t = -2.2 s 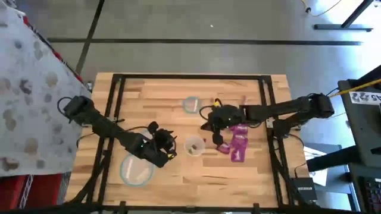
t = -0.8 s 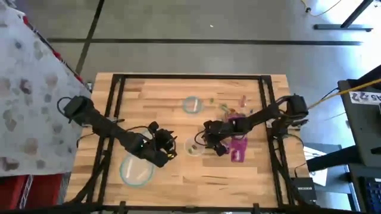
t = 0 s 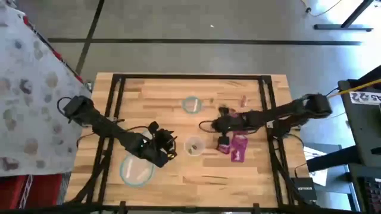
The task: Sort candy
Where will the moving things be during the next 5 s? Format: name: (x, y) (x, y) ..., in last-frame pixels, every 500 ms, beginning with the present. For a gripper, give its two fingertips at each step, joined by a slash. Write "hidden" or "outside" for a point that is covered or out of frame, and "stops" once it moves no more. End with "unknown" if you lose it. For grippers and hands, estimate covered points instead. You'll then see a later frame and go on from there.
small clear container with teal lid: (149, 141) (149, 141) (149, 141) (149, 141) (149, 141) (150, 142) (153, 144) (155, 145) stops
robot's left gripper: (174, 132)/(177, 136) (175, 131)/(177, 135) (171, 129)/(173, 133) (158, 111)/(159, 115) (153, 114)/(153, 118) (149, 118)/(149, 126) (150, 122)/(151, 129) (151, 125)/(151, 128) (151, 112)/(151, 113) (190, 124)/(190, 125) (197, 139)/(197, 144)
robot's right gripper: (213, 127)/(213, 126) (198, 136)/(198, 136) (197, 137)/(197, 137) (210, 137)/(210, 133) (215, 140)/(216, 135) (215, 142)/(215, 137) (214, 141)/(214, 136) (214, 141)/(214, 136) (214, 141)/(215, 136) (210, 140)/(210, 135) (211, 139)/(212, 134)

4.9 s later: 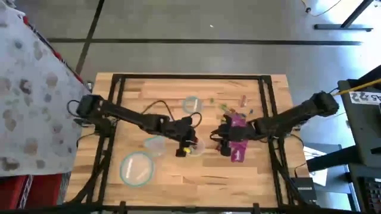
small green candy: (212, 100) (212, 100) (212, 100) hidden hidden hidden hidden hidden (192, 149) stops
robot's left gripper: (197, 139)/(197, 143) (196, 134)/(196, 142) (192, 134)/(192, 142) (191, 138)/(192, 146) (191, 141)/(191, 149) (191, 141)/(191, 149) (186, 136)/(188, 144) (179, 132)/(181, 139) stops
robot's right gripper: (211, 139)/(211, 134) (213, 134)/(214, 129) (212, 117)/(213, 112) (210, 108)/(210, 100) (212, 106)/(211, 100) (212, 106)/(212, 105) (208, 108)/(208, 108) (201, 137)/(201, 137) (200, 144)/(200, 142) (206, 135)/(205, 128) (224, 112)/(226, 106)

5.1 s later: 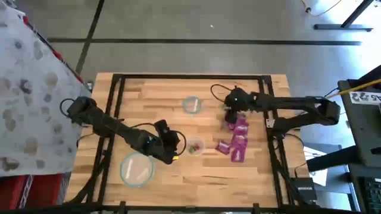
green wrapped candy: (224, 107) (224, 107) (224, 107) hidden (194, 148) stops
robot's right gripper: (225, 110)/(226, 105) (225, 109)/(226, 105) (226, 104)/(226, 104) (207, 124)/(207, 124) (197, 150)/(197, 150) (198, 147)/(197, 140) (229, 115)/(231, 108) (249, 110)/(255, 109) (249, 113)/(255, 113) (251, 113)/(251, 113) (225, 113)/(225, 113)

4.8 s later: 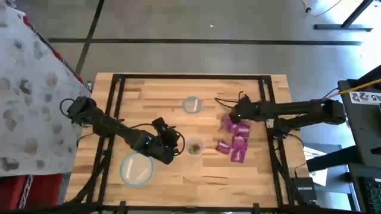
blue wrapped candy: hidden (204, 133) (195, 142) (194, 148) stops
robot's right gripper: (241, 110)/(241, 110) (206, 135)/(206, 135) (195, 145)/(195, 144) (208, 141)/(208, 134) (239, 125)/(244, 122) (238, 122)/(243, 119) (246, 120)/(250, 118) (245, 117)/(248, 116) (243, 115)/(243, 115) (226, 111)/(226, 111) (201, 141)/(201, 141)

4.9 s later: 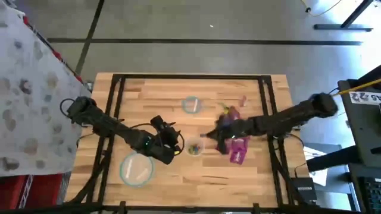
purple candy bag: (236, 127) (236, 127) (236, 127) (237, 127) (238, 127) (241, 128) (244, 129) stops
robot's right gripper: (205, 136)/(205, 136) (199, 142)/(199, 139) (219, 123)/(223, 116) (231, 127)/(235, 123) (234, 122)/(239, 119) (230, 121)/(234, 117) (240, 122)/(245, 118) (234, 107)/(239, 104) (230, 110)/(235, 106) (232, 106)/(233, 106) (214, 120)/(214, 120)

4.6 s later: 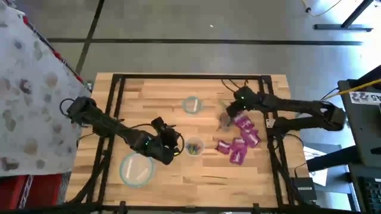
robot's right gripper: (232, 104)/(232, 104) (211, 127)/(211, 127) (196, 143)/(196, 143) (196, 148)/(195, 142) (216, 117)/(218, 112) (227, 119)/(229, 115) (225, 119)/(226, 114) (226, 114)/(227, 109) (224, 118)/(224, 113) (219, 123)/(219, 120) (219, 131)/(218, 124)

